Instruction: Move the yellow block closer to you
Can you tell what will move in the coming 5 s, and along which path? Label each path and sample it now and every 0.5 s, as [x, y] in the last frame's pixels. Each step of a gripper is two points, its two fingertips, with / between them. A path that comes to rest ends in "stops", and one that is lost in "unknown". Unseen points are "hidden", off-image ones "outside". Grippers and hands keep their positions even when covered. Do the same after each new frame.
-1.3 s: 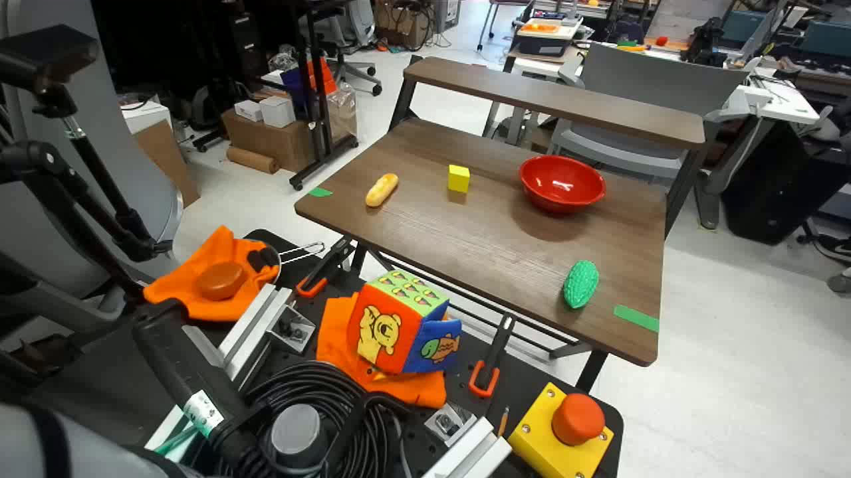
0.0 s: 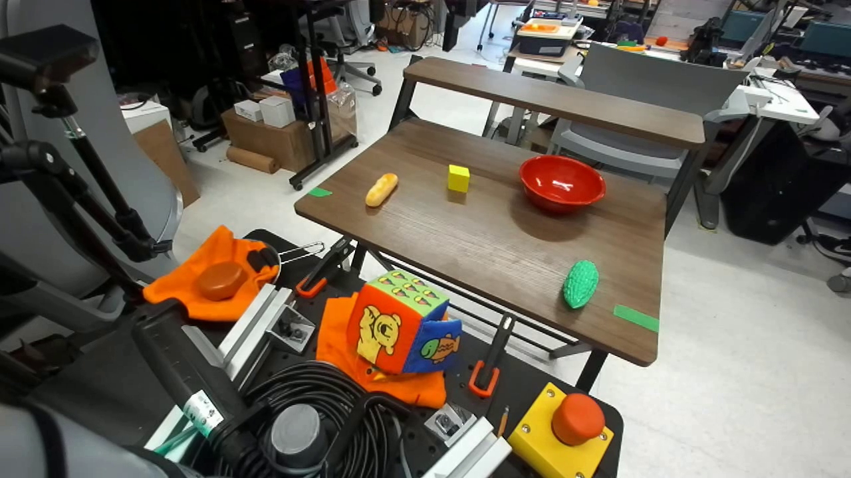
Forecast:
yellow block: [459, 178] [459, 178] [459, 178] [459, 178] [459, 178] [454, 178] [455, 188] [456, 198] [464, 231] [470, 246] [471, 246]
gripper: [448, 48]/[382, 24] [466, 112]/[415, 97] [481, 144]/[437, 136] [482, 159]/[441, 152] [482, 177]/[442, 171] [467, 185]/[443, 182] [463, 181]/[445, 179] [466, 201]/[446, 198] [477, 239]/[455, 235] [483, 252]/[459, 246] [490, 227]/[441, 215]

